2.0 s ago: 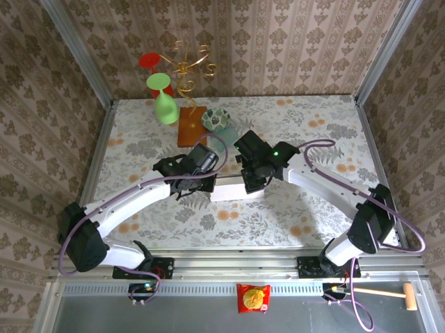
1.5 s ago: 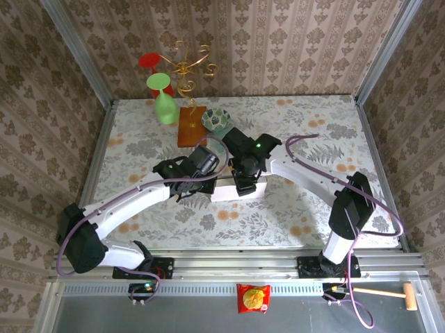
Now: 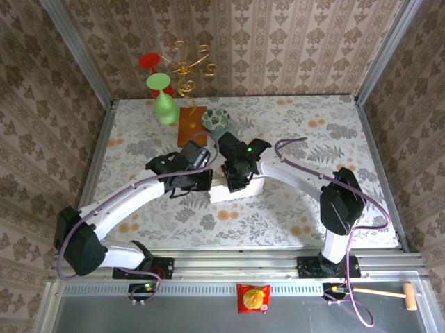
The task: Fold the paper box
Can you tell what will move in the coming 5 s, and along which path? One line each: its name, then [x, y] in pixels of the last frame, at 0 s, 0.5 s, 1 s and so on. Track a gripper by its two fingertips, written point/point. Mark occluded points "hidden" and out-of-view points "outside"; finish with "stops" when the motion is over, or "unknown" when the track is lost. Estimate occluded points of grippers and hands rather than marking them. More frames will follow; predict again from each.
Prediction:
robot's right gripper: [228, 176]/[231, 187] [227, 175]/[231, 186] [227, 175]/[231, 186] [227, 175]/[230, 186] [225, 173]/[230, 187] [226, 173]/[230, 188] [226, 173]/[230, 187] [226, 173]/[230, 187] [228, 171]/[232, 188] [237, 159]/[241, 178] [268, 159]/[271, 177]

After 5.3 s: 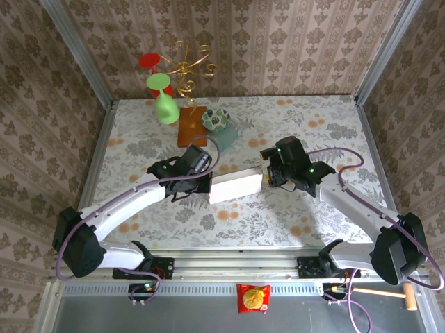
robot's left gripper: [206, 184]/[206, 184] [206, 184]/[206, 184] [206, 185]/[206, 185] [201, 187]/[211, 187] [198, 181]/[207, 177] [205, 186]/[210, 183] [207, 186]/[209, 185] [210, 198]/[213, 197] [179, 189]/[199, 180] [123, 186]/[149, 180] [128, 165]/[152, 161]
robot's right gripper: [263, 157]/[266, 174] [261, 166]/[264, 177] [262, 169]/[263, 174] [263, 170]/[264, 175] [263, 171]/[264, 175] [263, 171]/[264, 175] [264, 172]/[264, 175] [271, 190]/[274, 195] [288, 177]/[305, 195] [307, 177]/[332, 181] [300, 157]/[324, 159]

